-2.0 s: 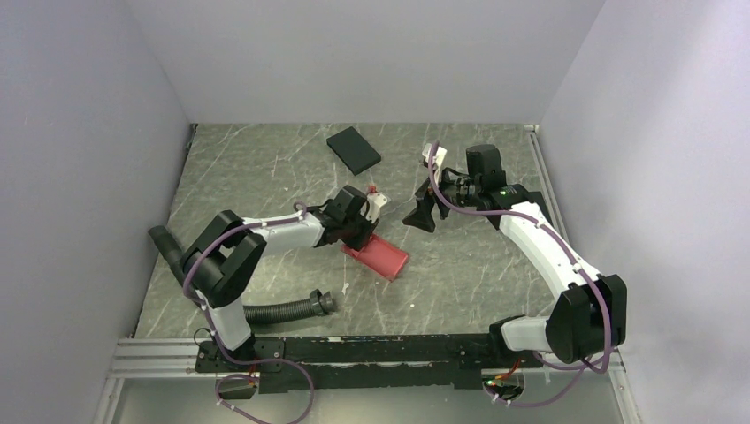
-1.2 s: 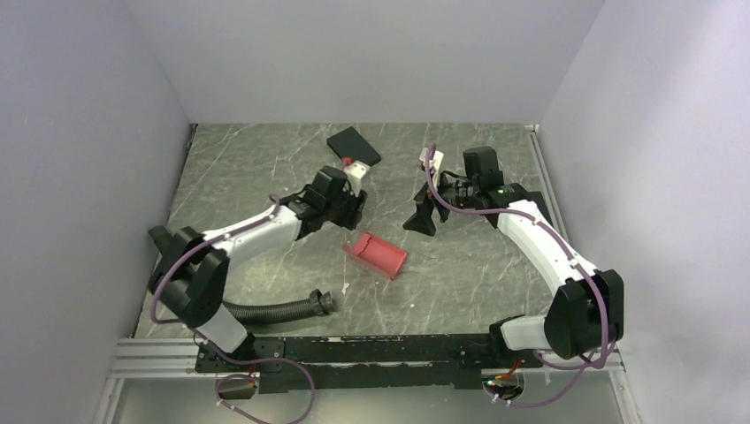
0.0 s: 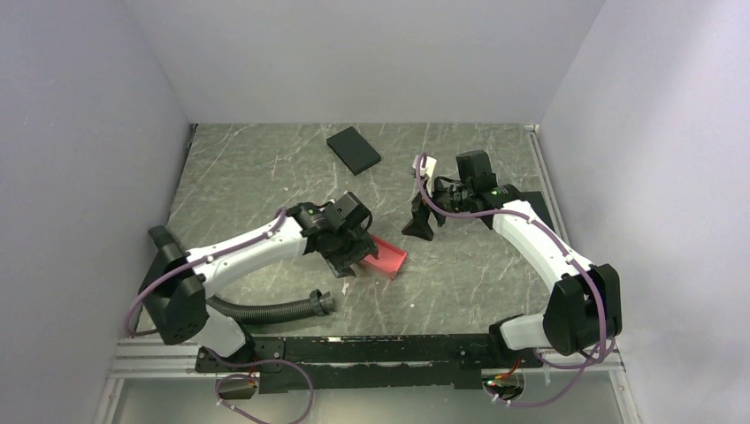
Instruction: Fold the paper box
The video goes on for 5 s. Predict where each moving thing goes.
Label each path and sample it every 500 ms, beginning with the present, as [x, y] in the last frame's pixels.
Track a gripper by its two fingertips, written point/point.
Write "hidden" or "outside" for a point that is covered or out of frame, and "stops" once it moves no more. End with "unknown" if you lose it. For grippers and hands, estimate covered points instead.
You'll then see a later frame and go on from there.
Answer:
red paper box: [377, 255] [373, 249] [369, 244] [369, 238] [370, 234] stops
robot's left gripper: [354, 272]/[375, 257] [363, 256]/[363, 256] [349, 236]/[349, 236] [352, 223]/[354, 224] [359, 214]/[360, 215] [349, 216]/[355, 219] [346, 217]/[351, 219] [347, 224]/[352, 225] [347, 223]/[353, 224] [326, 224]/[347, 226] [332, 217]/[356, 222]
robot's right gripper: [403, 230]/[412, 203] [404, 229]/[414, 201] [407, 236]/[416, 206] [402, 231]/[413, 212] [393, 223]/[405, 210] [388, 221]/[399, 212] [385, 227]/[390, 222] stops

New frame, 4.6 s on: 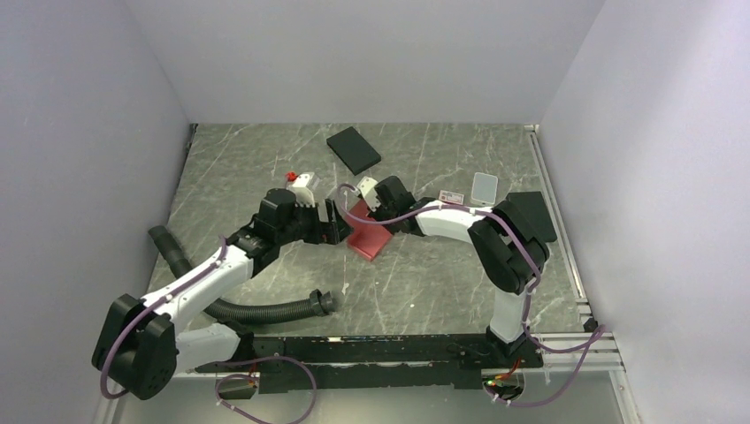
robot's left gripper: [327, 226]/[352, 229] [335, 222]/[356, 225] [348, 220]/[357, 222] [351, 225]/[355, 226] [352, 224]/[355, 225] [349, 222]/[352, 223] [348, 222]/[352, 223] [342, 214]/[357, 218] [318, 197]/[347, 204] [287, 196]/[319, 208] [280, 203]/[312, 216]
robot's right gripper: [388, 221]/[388, 221] [388, 223]/[389, 221] [386, 227]/[389, 223] [385, 224]/[389, 219] [384, 220]/[385, 220] [383, 220]/[383, 219] [381, 225]/[393, 211] [380, 226]/[396, 203] [418, 222]/[429, 194] [452, 206]/[458, 180] [445, 207]/[446, 198]

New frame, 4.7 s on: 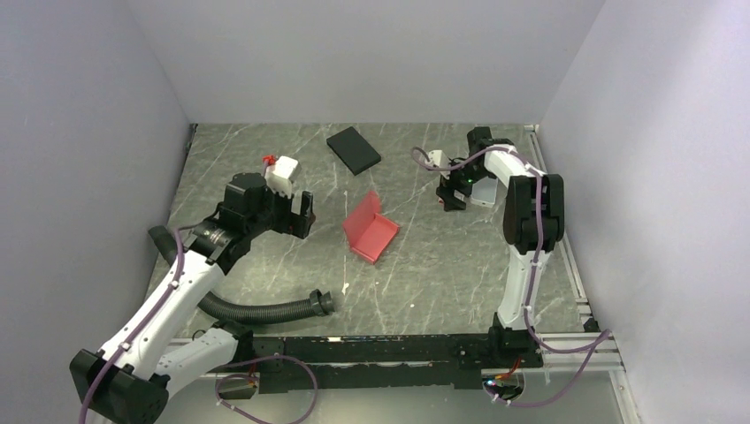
small red and white labelled pack: [451, 199] [452, 207] [416, 225] [375, 240] [375, 239] [376, 238] [376, 238] [377, 238] [384, 235] stops
robot's left gripper: [281, 204]/[313, 217] [279, 203]/[312, 215] [278, 202]/[311, 215] [276, 202]/[309, 214] [276, 202]/[309, 214] [300, 229]/[319, 230] [326, 251]/[335, 249] [338, 238]/[346, 236] [347, 215]/[356, 214] [327, 220]/[338, 218] [336, 217]/[362, 220]
robot's right gripper: [445, 210]/[448, 188] [444, 210]/[445, 202] [396, 233]/[394, 222] [376, 244]/[370, 234] [375, 250]/[365, 230] [397, 218]/[398, 207] [392, 224]/[394, 220] [394, 208]/[397, 205] [395, 196]/[399, 193] [408, 196]/[416, 189] [402, 209]/[410, 194]

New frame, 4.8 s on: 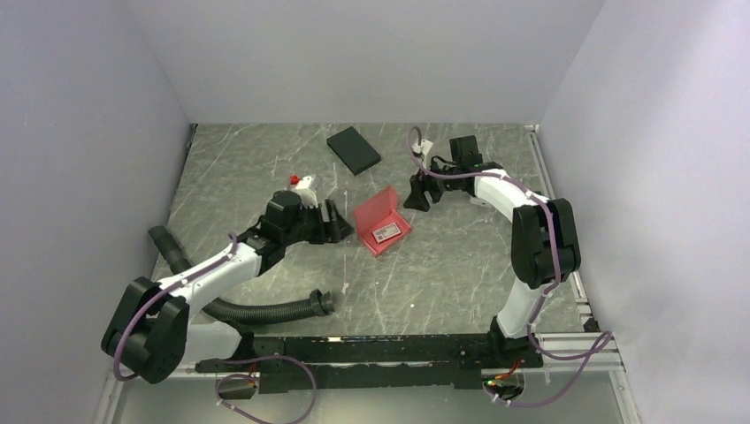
robot's left gripper: [333, 229]/[352, 228] [345, 195]/[372, 206] [342, 195]/[365, 207] [349, 192]/[368, 207] [366, 198]/[374, 208] [369, 207]/[369, 207] [369, 207]/[371, 212] [343, 187]/[360, 208] [312, 227]/[324, 229] [328, 230]/[337, 233] [331, 228]/[339, 234]
robot's right gripper: [403, 205]/[412, 191] [403, 210]/[410, 194] [412, 206]/[420, 179] [414, 221]/[417, 193] [418, 218]/[421, 191] [419, 219]/[423, 192] [417, 213]/[423, 189] [417, 203]/[422, 193] [407, 208]/[410, 205] [400, 209]/[403, 206] [405, 214]/[412, 187]

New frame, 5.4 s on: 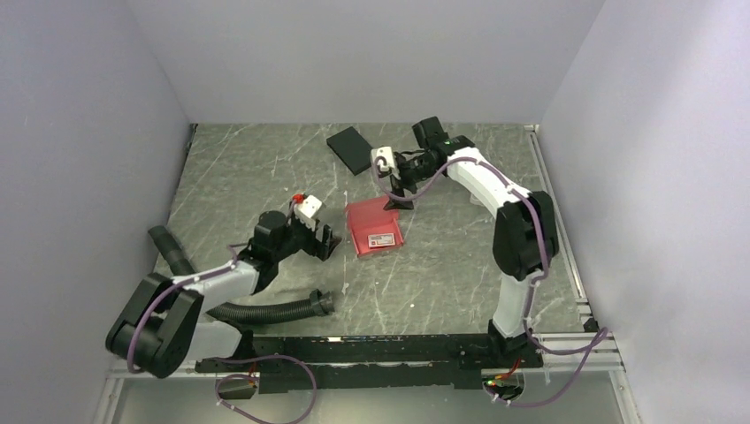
red paper box: [375, 227] [375, 228] [379, 232] [385, 242] [388, 247] [388, 247] [387, 247] [384, 246] stops
small red and white labelled pack: [381, 240] [381, 240] [385, 243] [393, 253] stops
robot's left gripper: [319, 221]/[340, 238] [320, 226]/[334, 238] [330, 232]/[341, 246] [339, 234]/[349, 250] [351, 233]/[357, 249] [359, 234]/[363, 247] [367, 240]/[367, 240] [364, 238]/[364, 238] stops
robot's right gripper: [384, 209]/[378, 179] [372, 219]/[368, 207] [373, 217]/[373, 216] [380, 226]/[380, 225] [380, 231]/[380, 230] [380, 231]/[379, 231] [379, 232]/[379, 231] [381, 239]/[373, 226] [411, 207]/[409, 193] [402, 214]/[402, 207] [402, 226]/[400, 214]

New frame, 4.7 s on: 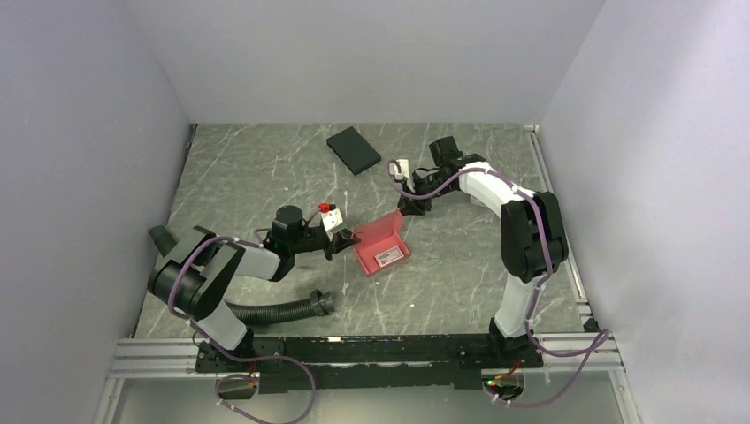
robot's right gripper: [398, 214]/[398, 207] [402, 225]/[400, 213] [395, 227]/[394, 220] [388, 230]/[387, 224] [392, 239]/[385, 218] [411, 225]/[404, 202] [399, 229]/[393, 213] [395, 231]/[389, 219] [390, 229]/[390, 229] [392, 234]/[387, 223] [412, 226]/[404, 207]

